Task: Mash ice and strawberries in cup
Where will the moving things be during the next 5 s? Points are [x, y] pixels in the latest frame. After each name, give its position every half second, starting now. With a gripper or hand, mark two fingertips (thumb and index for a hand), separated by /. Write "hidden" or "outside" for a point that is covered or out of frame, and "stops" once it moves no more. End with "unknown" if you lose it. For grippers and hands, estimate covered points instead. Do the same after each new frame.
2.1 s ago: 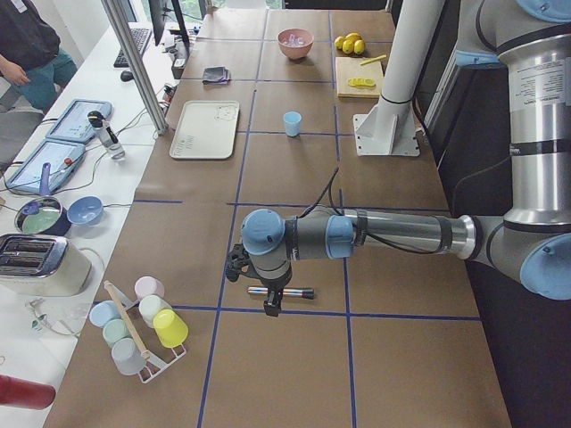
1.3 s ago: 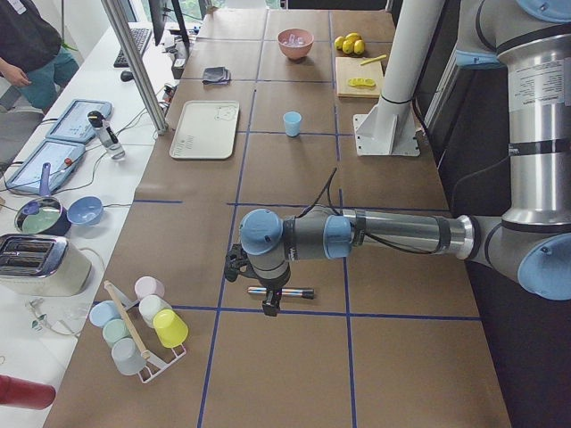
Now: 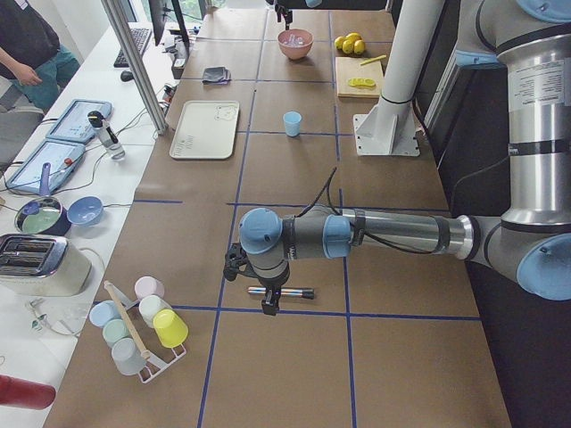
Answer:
hand on the left: [40, 79]/[37, 85] [33, 80]/[32, 85] [27, 80]/[26, 85] [23, 80]/[23, 86] outside outside outside outside outside outside outside
robot's right gripper: [289, 35]/[281, 28] [292, 40]/[284, 34] [294, 44]/[286, 38] [294, 45]/[287, 40] [293, 45]/[289, 42] [290, 44]/[287, 41] [282, 34]/[279, 32] [267, 34]/[266, 31] [266, 56]/[265, 53] [276, 88]/[275, 84] [284, 109]/[284, 105]

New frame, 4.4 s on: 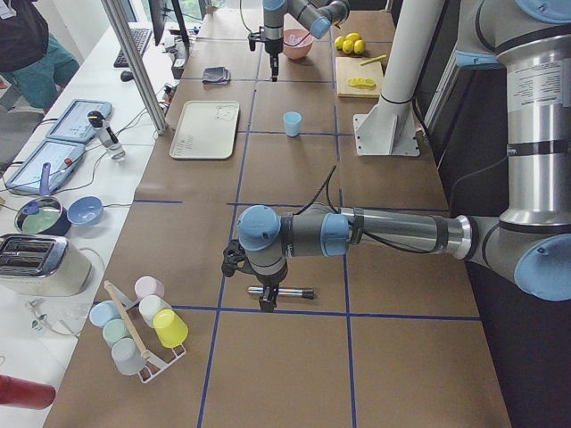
reacher stick with green handle: hidden hidden hidden hidden [62, 7] hidden hidden [49, 15] [53, 23] [55, 29] hidden
hand on the left: outside outside outside [7, 21]/[4, 29] outside [20, 80]/[20, 86] [22, 80]/[22, 86] [27, 80]/[27, 86] [20, 82]/[20, 87] [18, 82]/[18, 87] [25, 80]/[25, 86]
hand on the right: outside outside outside [37, 4]/[42, 8] [62, 4]/[68, 7] outside outside [55, 14]/[61, 20] [62, 25]/[68, 31] [65, 34]/[71, 39] [56, 34]/[61, 38]
robot's right gripper: [273, 79]/[273, 75] [282, 106]/[282, 101] [289, 113]/[288, 109] [292, 115]/[291, 110] [291, 115]/[289, 103] [270, 93]/[268, 81] [260, 62]/[257, 52] [261, 40]/[257, 31] [268, 23]/[264, 15] [281, 17]/[277, 9] [287, 19]/[284, 11]

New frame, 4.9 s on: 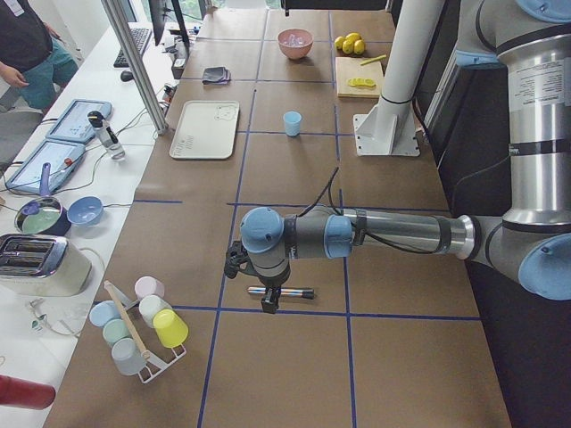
reacher stick with green handle: hidden hidden hidden [43, 11] hidden hidden hidden [50, 52] stops
hand on the right: [56, 35]/[61, 38] [54, 28]/[60, 33] [53, 22]/[59, 28] [52, 19]/[59, 25] outside outside outside [64, 30]/[71, 34] stops
robot's right gripper: [287, 18]/[283, 10] [288, 27]/[285, 19] [290, 30]/[289, 22] [297, 38]/[296, 30] [301, 43]/[300, 35] [303, 45]/[302, 38] [303, 44]/[302, 41] [299, 37]/[299, 35] [290, 34]/[290, 32] [277, 39]/[276, 37] [272, 51]/[272, 49]

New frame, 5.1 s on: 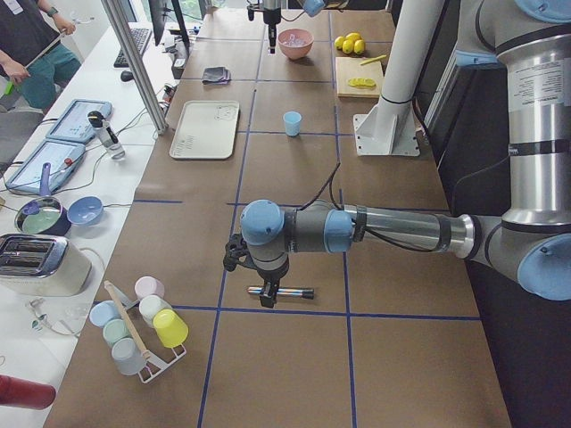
reacher stick with green handle: [46, 50] [46, 50] [46, 49] [46, 51] [48, 54] [54, 58] [56, 43] [57, 28] [56, 29] [54, 45] [51, 42]
hand on the left: [28, 75]/[20, 83] [26, 74]/[19, 83] [24, 73]/[18, 84] [25, 74]/[18, 85] [28, 76]/[21, 87] [32, 75]/[25, 88] [41, 62]/[38, 77] [46, 50]/[46, 65] [42, 52]/[42, 67] [37, 72]/[32, 86] [29, 79]/[26, 91]
hand on the right: [63, 31]/[70, 33] [64, 31]/[71, 32] [65, 30]/[72, 30] [66, 31]/[73, 31] [65, 33]/[74, 34] [62, 34]/[73, 36] [56, 33]/[64, 39] [58, 23]/[63, 29] [64, 15]/[69, 20] [68, 20]/[70, 30] [64, 12]/[68, 19]
robot's right gripper: [272, 53]/[272, 51] [274, 67]/[274, 65] [274, 74]/[275, 71] [274, 77]/[274, 74] [275, 79]/[275, 76] [275, 79]/[276, 76] [276, 80]/[276, 77] [275, 81]/[275, 79] [275, 88]/[276, 85] [283, 101]/[283, 98] [291, 111]/[291, 108]

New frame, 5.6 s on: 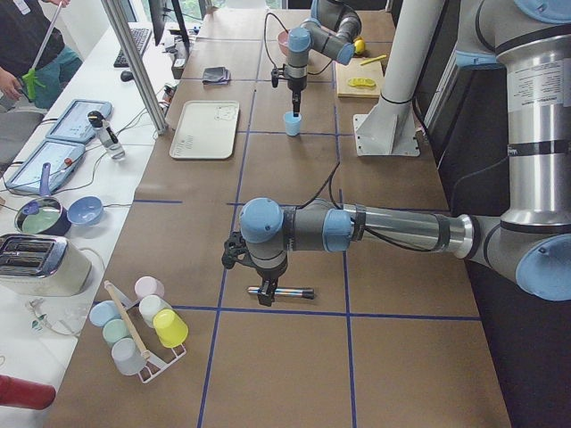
hand on the left: [20, 86]/[18, 97] [36, 59]/[36, 68] [52, 31]/[53, 38] [64, 8]/[68, 14] outside outside outside [34, 4]/[39, 12] [43, 3]/[48, 10] [57, 2]/[61, 7] [63, 1]/[67, 5]
robot's right gripper: [295, 117]/[295, 107] [282, 106]/[283, 93] [266, 75]/[267, 64] [274, 48]/[271, 38] [280, 30]/[276, 21] [285, 23]/[281, 14] [290, 22]/[286, 13] [293, 19]/[290, 11] [294, 20]/[291, 11] [292, 21]/[290, 12] [291, 24]/[290, 15]

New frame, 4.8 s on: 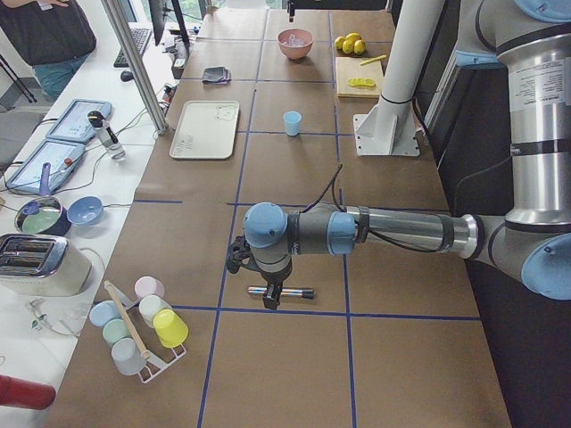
hand on the left: [64, 1]/[68, 5] [62, 0]/[67, 5] [60, 0]/[66, 4] [52, 1]/[55, 6] [43, 1]/[44, 7] [34, 2]/[34, 9] [35, 1]/[36, 7] [37, 1]/[40, 6] outside outside outside
robot's right gripper: [291, 23]/[289, 14] [290, 27]/[289, 19] [290, 36]/[289, 29] [291, 40]/[291, 33] [293, 41]/[293, 35] [294, 41]/[294, 37] [292, 38]/[291, 36] [281, 39]/[281, 36] [272, 43]/[271, 40] [269, 47]/[268, 45] [269, 58]/[268, 56]

